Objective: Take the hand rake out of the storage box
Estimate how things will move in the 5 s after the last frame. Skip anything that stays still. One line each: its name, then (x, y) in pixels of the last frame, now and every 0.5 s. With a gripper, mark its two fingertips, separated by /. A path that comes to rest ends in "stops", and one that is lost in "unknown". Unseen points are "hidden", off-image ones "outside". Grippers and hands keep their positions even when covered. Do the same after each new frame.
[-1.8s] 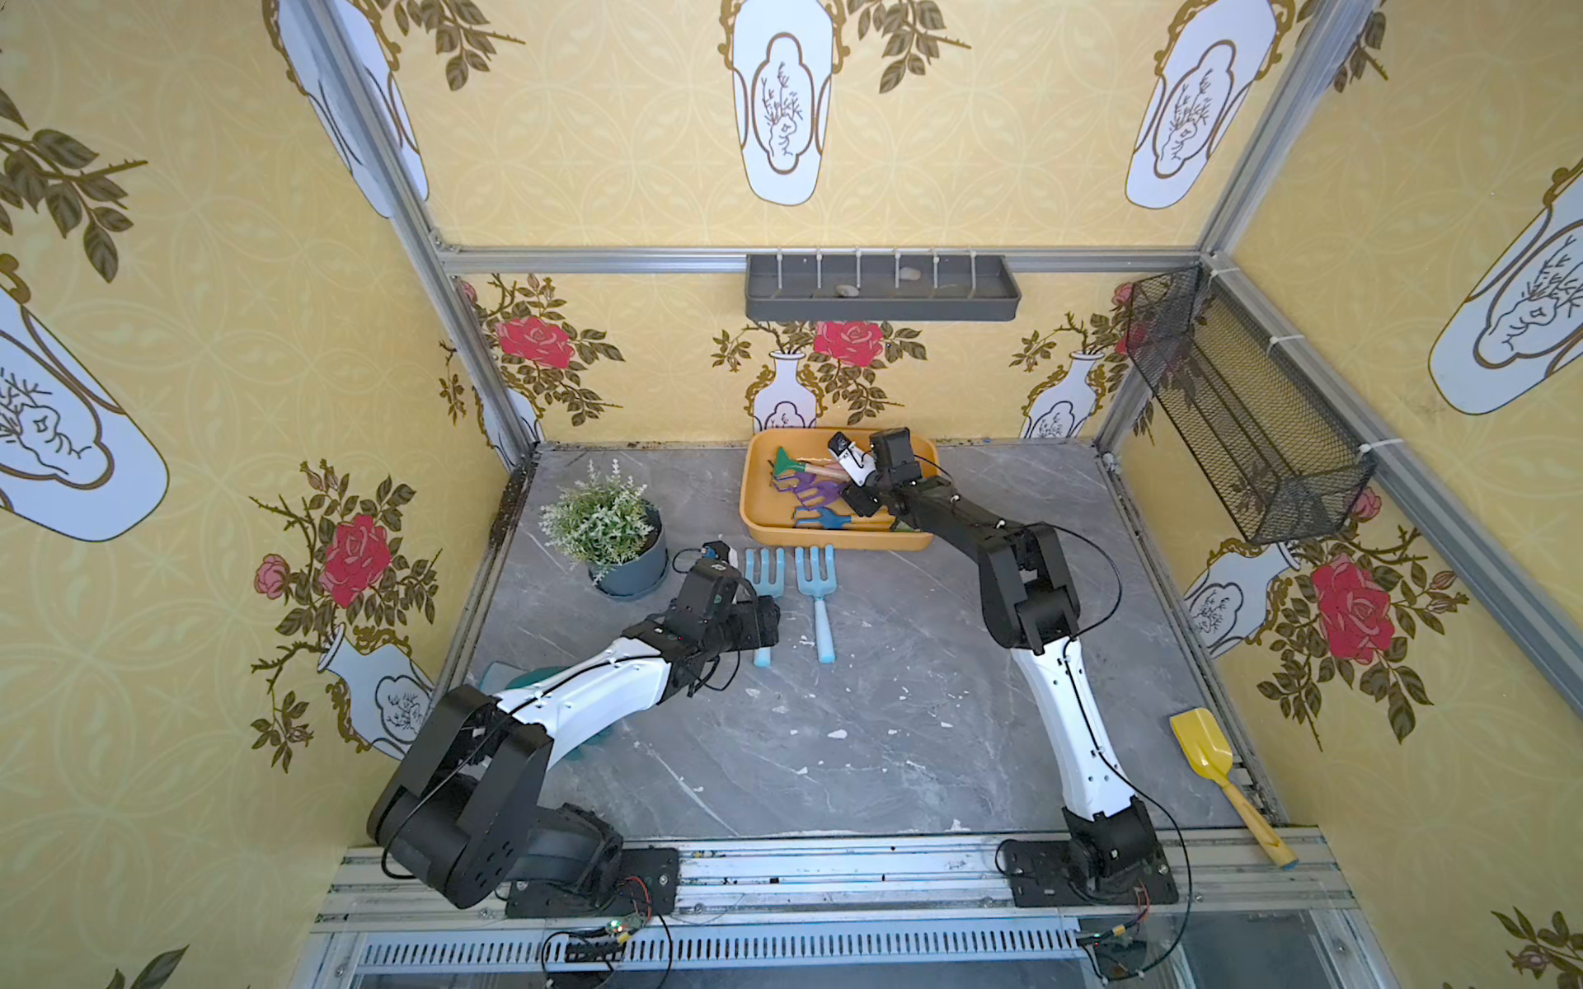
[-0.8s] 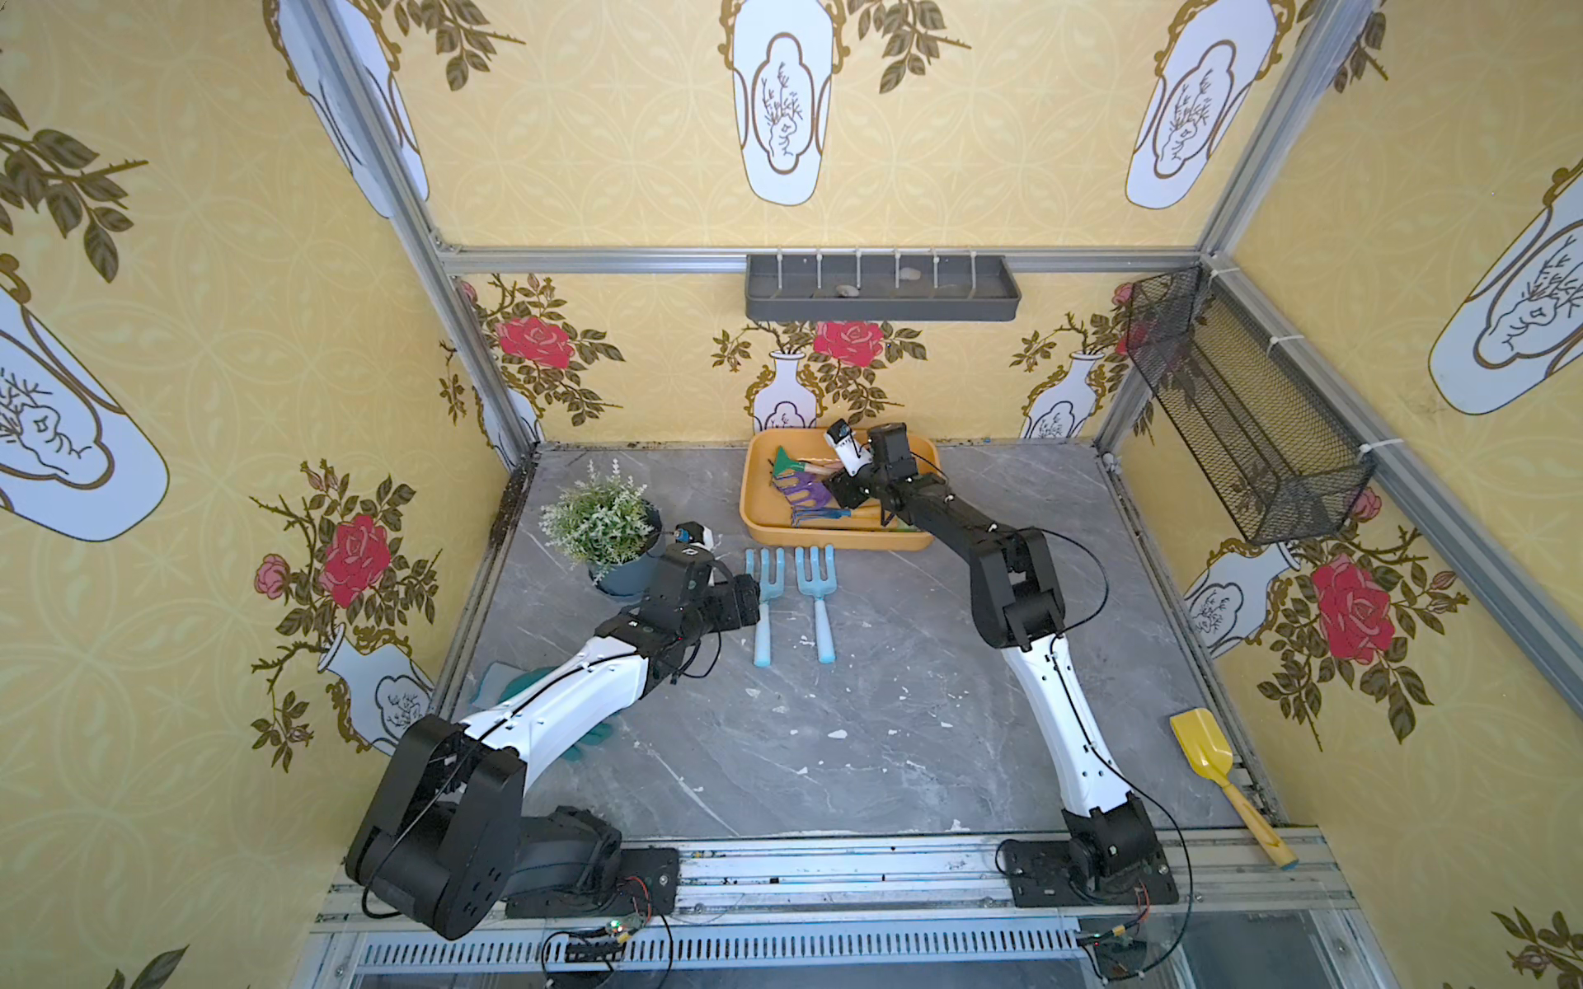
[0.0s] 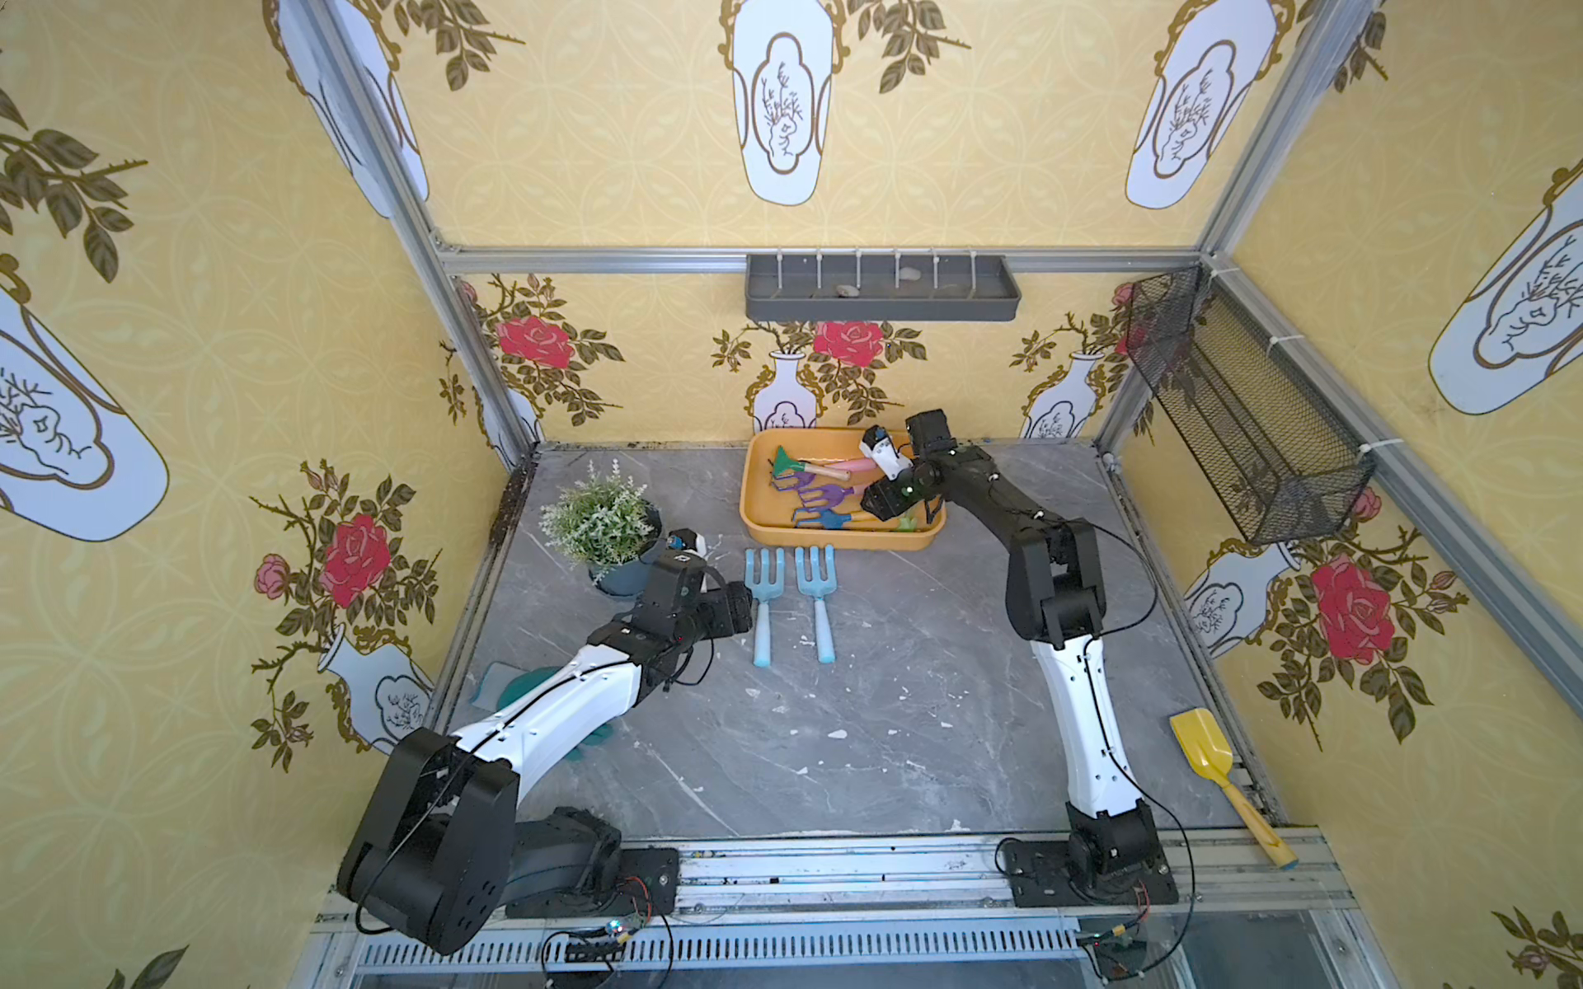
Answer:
robot's left gripper: (699, 600)/(750, 597) (694, 604)/(746, 601) (677, 601)/(732, 597) (670, 607)/(725, 604) (666, 610)/(721, 606) stops
robot's right gripper: (863, 505)/(889, 487) (849, 505)/(874, 474) (858, 513)/(872, 495) stops

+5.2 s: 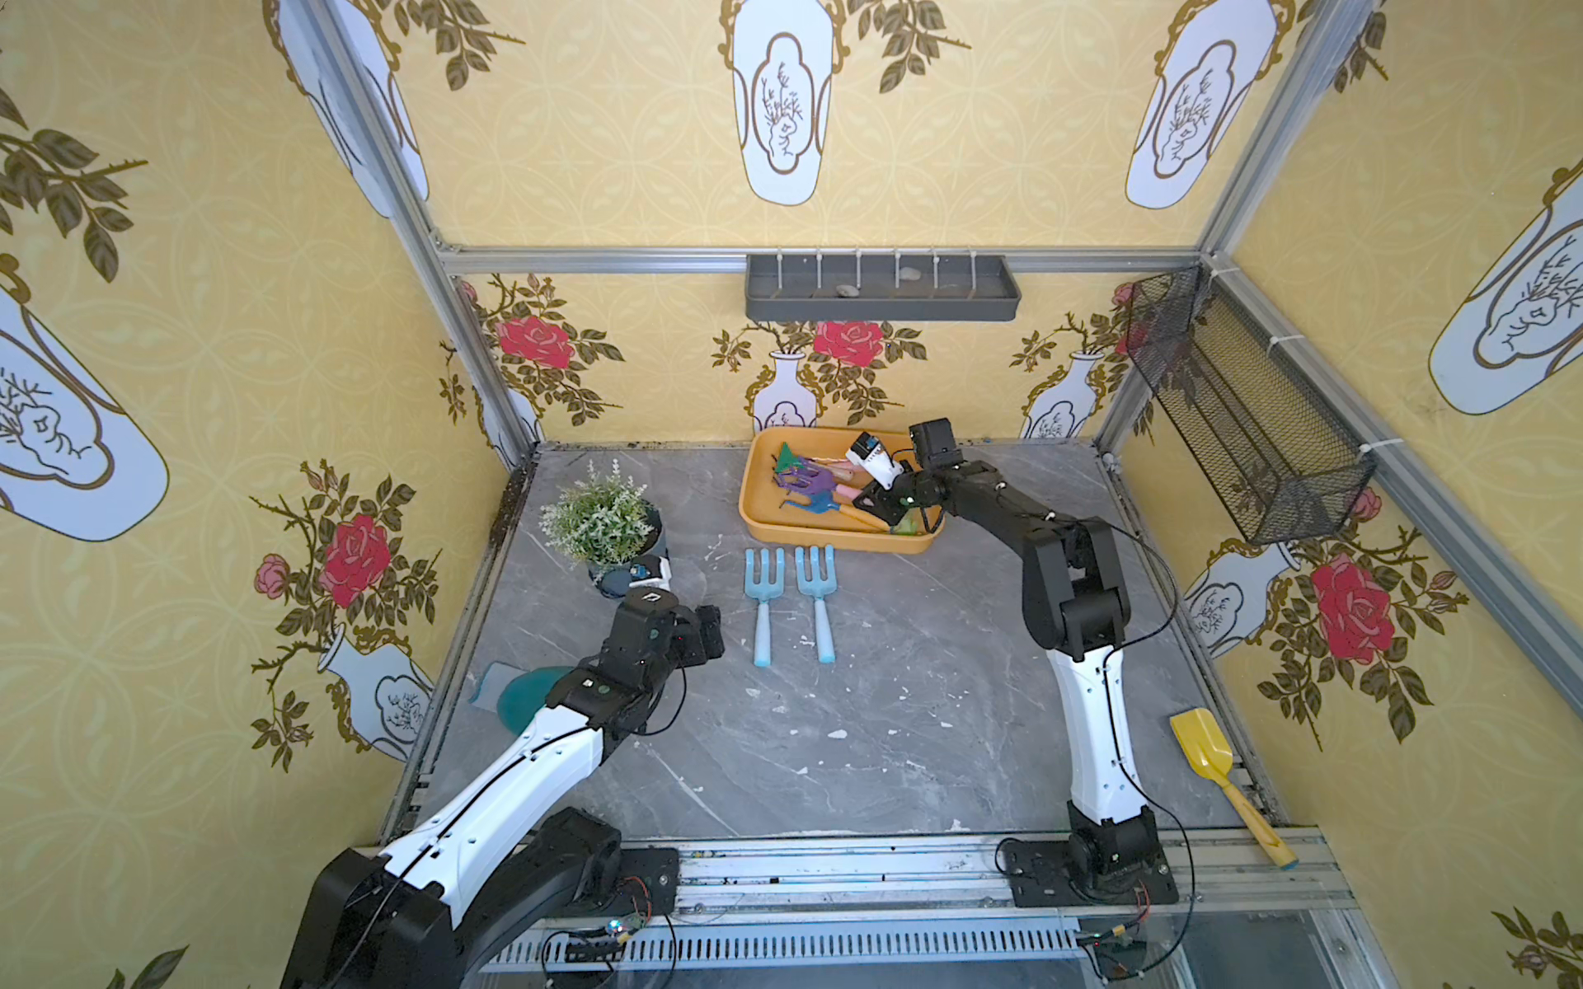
purple fork with pink handle: (834, 487) (866, 492) (876, 601) stops
blue rake with yellow handle: (836, 507) (836, 507) (836, 507) (840, 503) (841, 502) (841, 502) (841, 502) (841, 501) (843, 498) (846, 494) (856, 482)
robot's right gripper: (855, 502)/(863, 493) (874, 530)/(888, 528) (880, 635)/(896, 635) (867, 627)/(881, 628) (861, 639)/(880, 639) (830, 522)/(869, 513) (843, 502)/(872, 486) (843, 503)/(867, 483) (840, 501)/(850, 490) (846, 500)/(851, 493) (850, 483)/(856, 477)

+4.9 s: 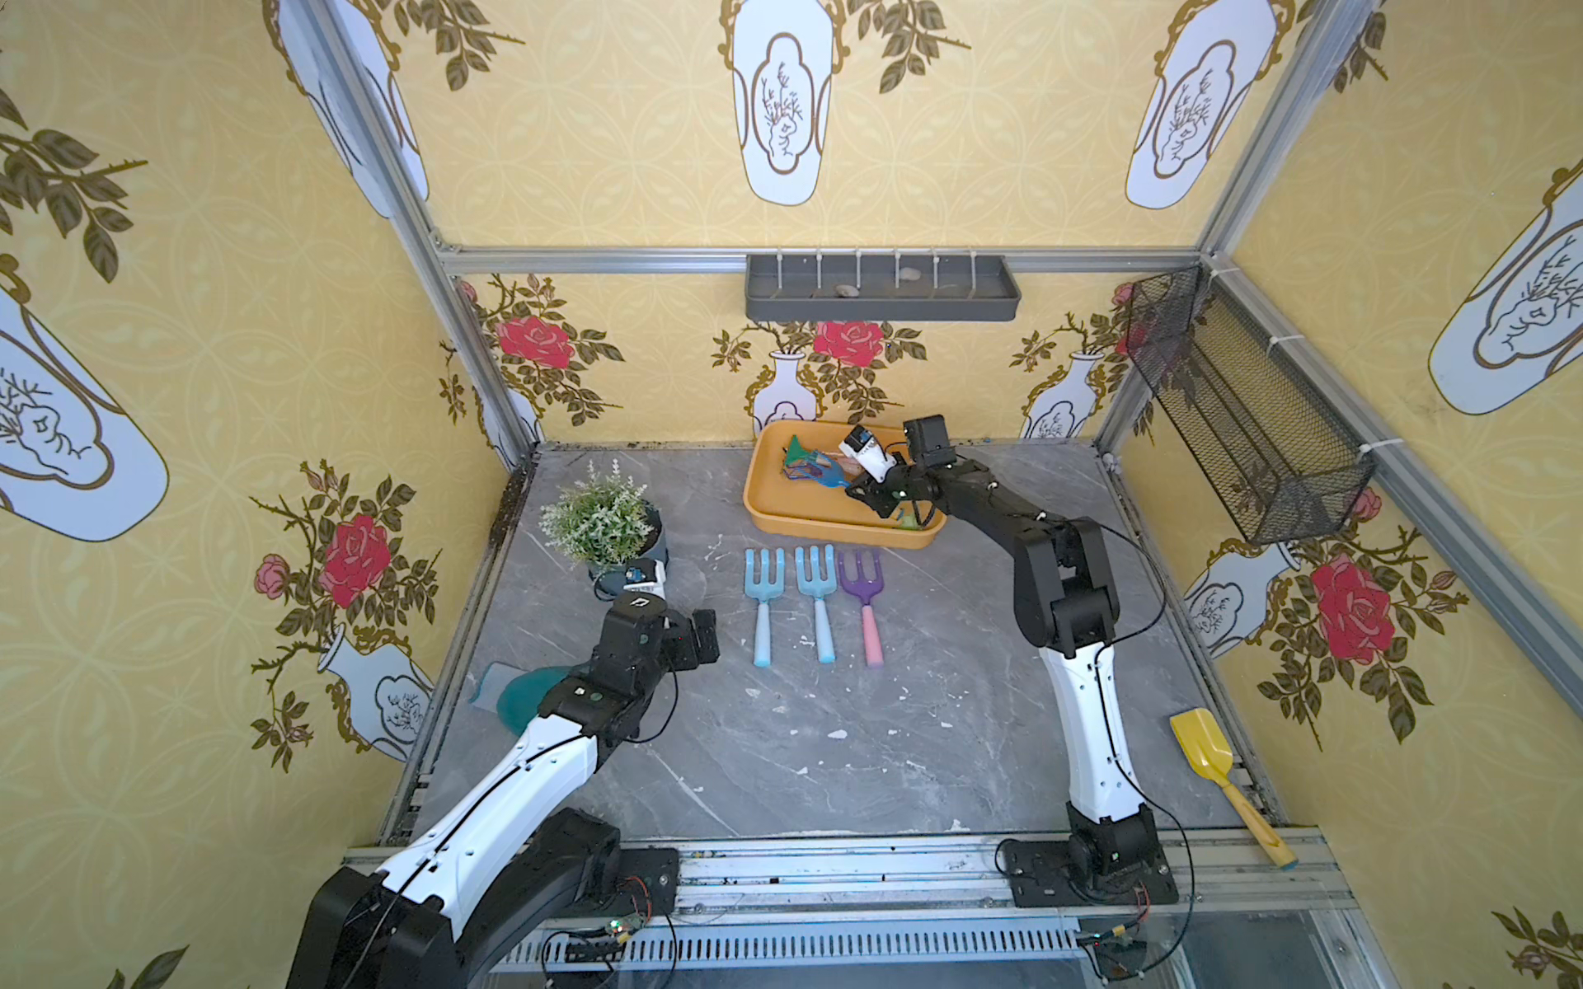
blue rake with yellow handle: (851, 487) (865, 472) (841, 502) (831, 500) (831, 492) (826, 499) (860, 533) (900, 559) (914, 586) (918, 602) (924, 605)
robot's left gripper: (649, 619)/(713, 617) (706, 592)/(758, 595) (814, 560)/(847, 575) (833, 548)/(856, 559) (848, 544)/(857, 547) (836, 557)/(845, 559) (819, 632)/(834, 633) (897, 624)/(913, 624) (917, 644)/(932, 644) (913, 644)/(941, 643) (841, 589)/(906, 594)
robot's right gripper: (848, 490)/(854, 483) (866, 470)/(871, 470) (837, 496)/(839, 499) (827, 502)/(828, 506) (825, 497)/(827, 499) (859, 480)/(871, 489) (951, 476)/(1006, 492) (1031, 482)/(1093, 508) (1028, 489)/(1090, 514) (1017, 498)/(1076, 523) (946, 591)/(996, 608)

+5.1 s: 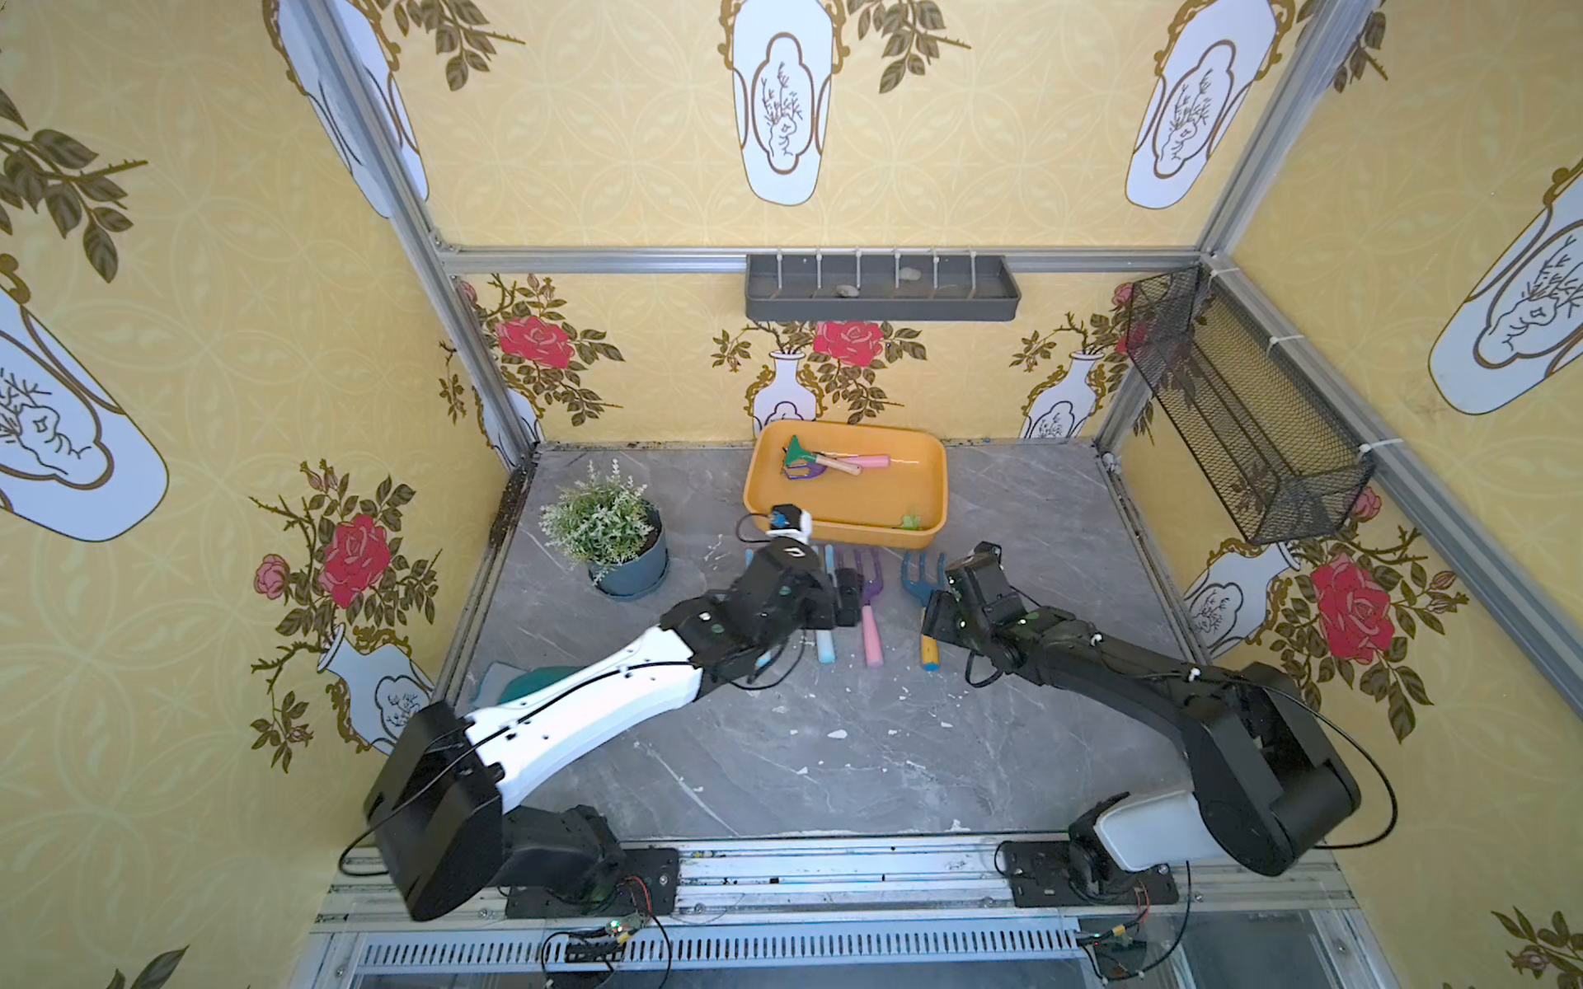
robot's left gripper: (797, 578)/(861, 583) (694, 581)/(758, 588) (686, 588)/(750, 595) (683, 588)/(748, 595) (684, 588)/(748, 596) (681, 590)/(746, 598) (703, 590)/(764, 599) stops
robot's right gripper: (931, 610)/(974, 621) (923, 636)/(946, 641) (917, 626)/(931, 628) (910, 626)/(923, 627) (886, 585)/(929, 583) (866, 483)/(906, 475) (842, 471)/(875, 457) (834, 486)/(852, 477) (825, 501)/(848, 486) (816, 489)/(845, 474) (830, 467)/(864, 454)

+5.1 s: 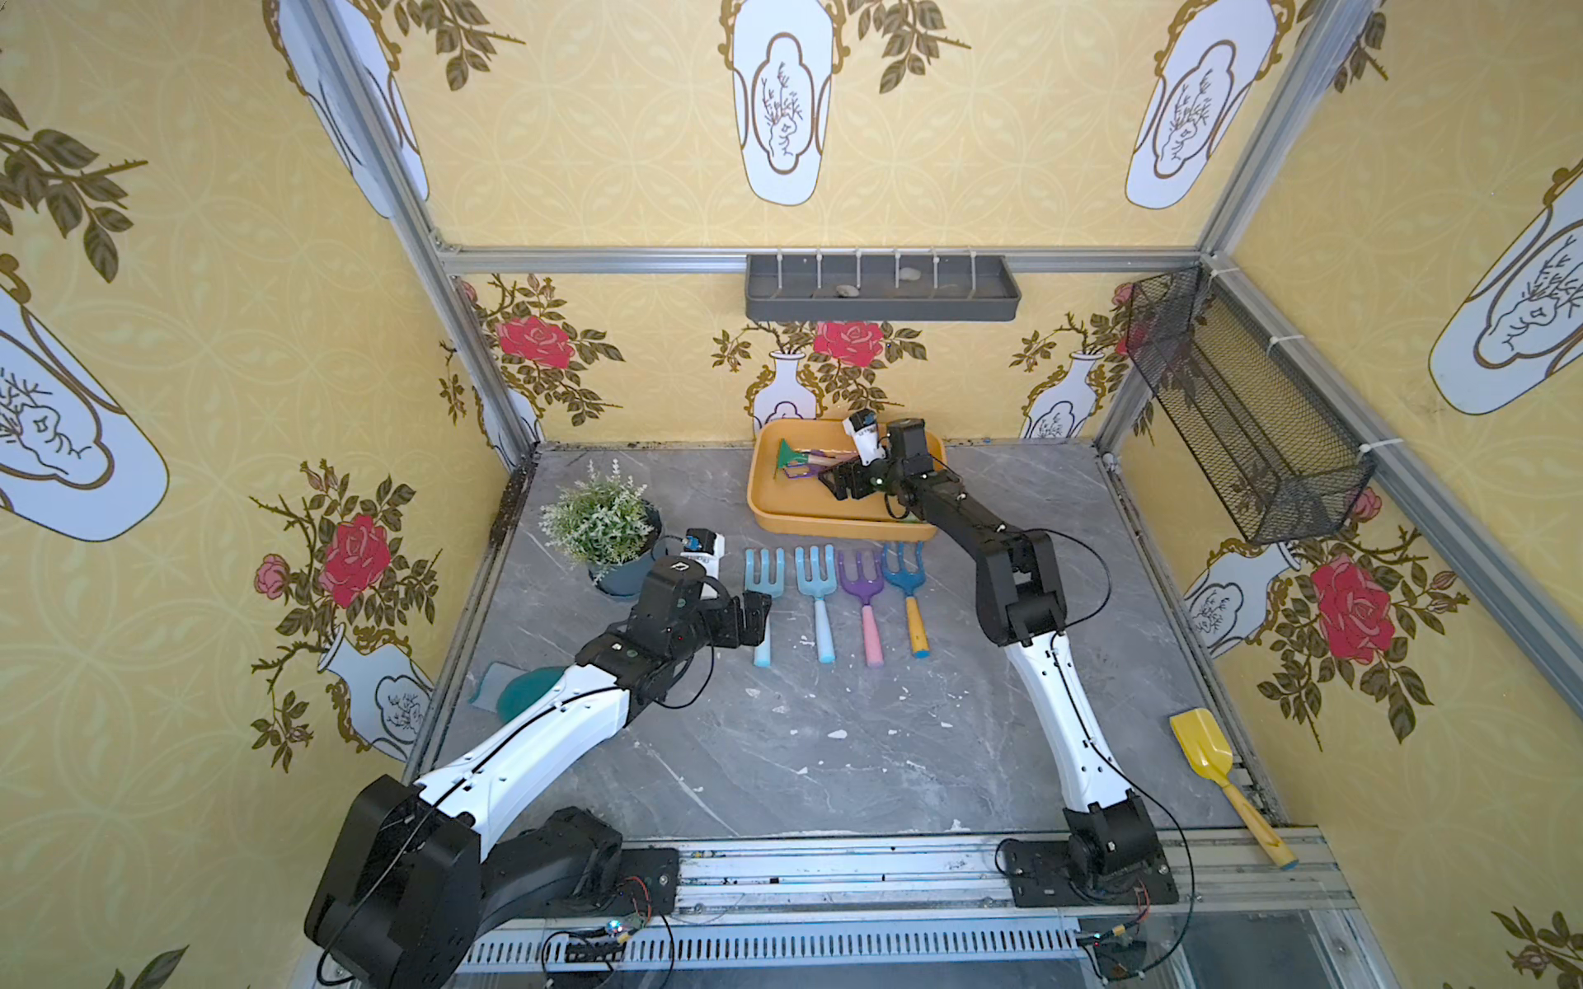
green rake with wooden handle: (814, 460) (804, 472) (804, 472) (806, 473) (812, 462) (806, 467) (787, 507) (785, 509) (779, 514) (775, 520) (764, 604)
robot's left gripper: (710, 593)/(769, 602) (711, 590)/(770, 601) (710, 589)/(769, 600) (705, 597)/(765, 607) (696, 607)/(756, 615) (727, 583)/(775, 594) (758, 535)/(780, 542) (765, 503)/(787, 511) (775, 499)/(788, 504) (777, 503)/(782, 506) (778, 543)/(791, 544)
robot's right gripper: (821, 473)/(854, 460) (815, 495)/(837, 482) (809, 484)/(834, 471) (804, 491)/(819, 483) (812, 476)/(820, 472) (809, 504)/(815, 503) (789, 532)/(791, 530) (787, 536)/(788, 533) (785, 544)/(786, 540) (786, 545)/(787, 539) (824, 515)/(854, 499)

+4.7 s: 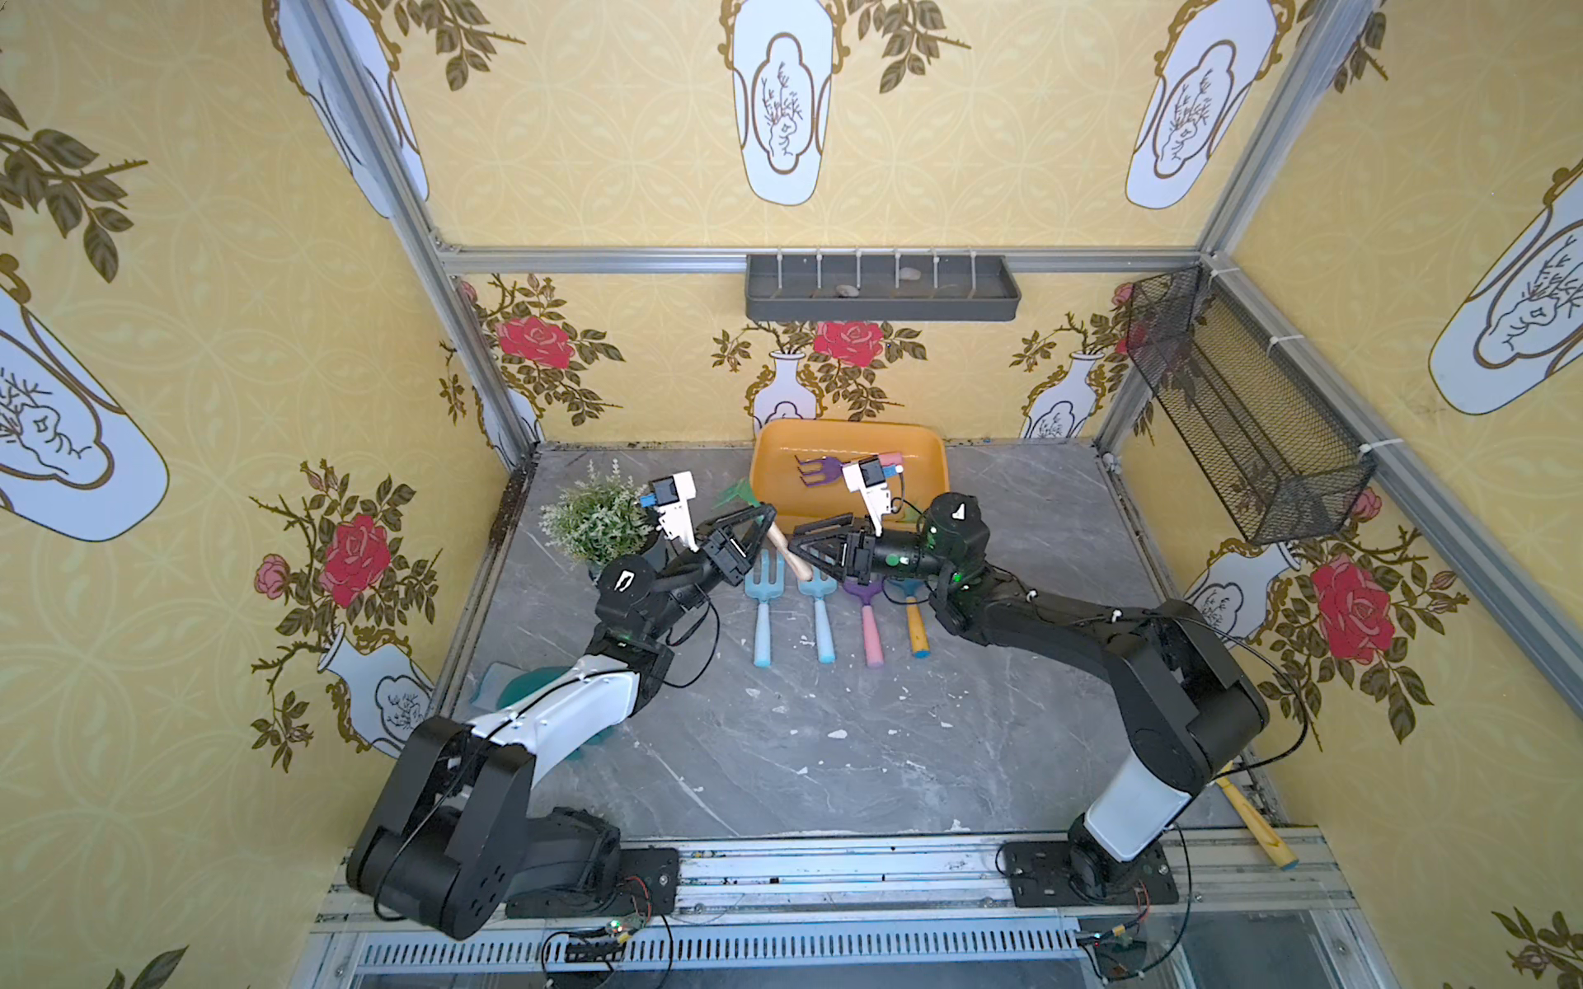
green rake with wooden handle: (769, 529) (761, 642) (759, 740) stops
robot's left gripper: (766, 507)/(773, 509) (763, 636)/(777, 638) (755, 726)/(770, 729) (756, 734)/(780, 738) (754, 733)/(772, 735) (738, 729)/(768, 732) (706, 640)/(772, 649) (706, 617)/(766, 635) stops
robot's right gripper: (790, 542)/(794, 531) (841, 505)/(885, 492) (860, 512)/(913, 502) (862, 513)/(915, 502) (860, 515)/(912, 504) (858, 517)/(910, 506) (847, 483)/(894, 467) (858, 480)/(899, 468) (858, 454)/(900, 451) (856, 455)/(898, 454) (853, 476)/(893, 473)

